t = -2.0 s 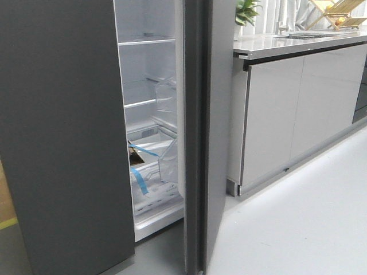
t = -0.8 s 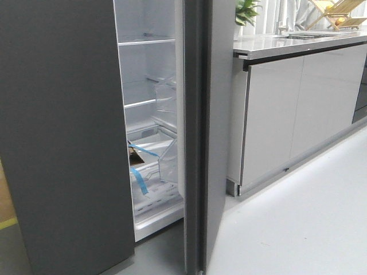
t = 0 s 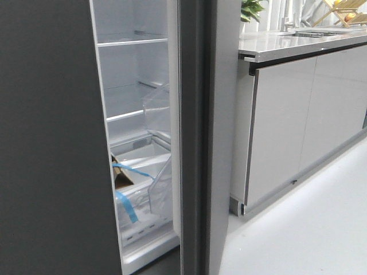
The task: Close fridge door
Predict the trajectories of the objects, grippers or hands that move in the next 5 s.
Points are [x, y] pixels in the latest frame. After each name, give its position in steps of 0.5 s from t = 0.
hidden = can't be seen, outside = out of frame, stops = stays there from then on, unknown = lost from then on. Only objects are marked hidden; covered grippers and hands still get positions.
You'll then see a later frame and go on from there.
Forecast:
dark gray fridge door: [201, 133] [205, 136] [208, 137] [206, 137] [202, 137] stops

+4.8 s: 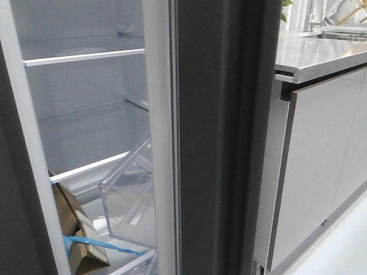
dark gray fridge door: [202, 137] [202, 137] [202, 137] [202, 137] [196, 137] [179, 135] [163, 134] [151, 134] [143, 134] stops

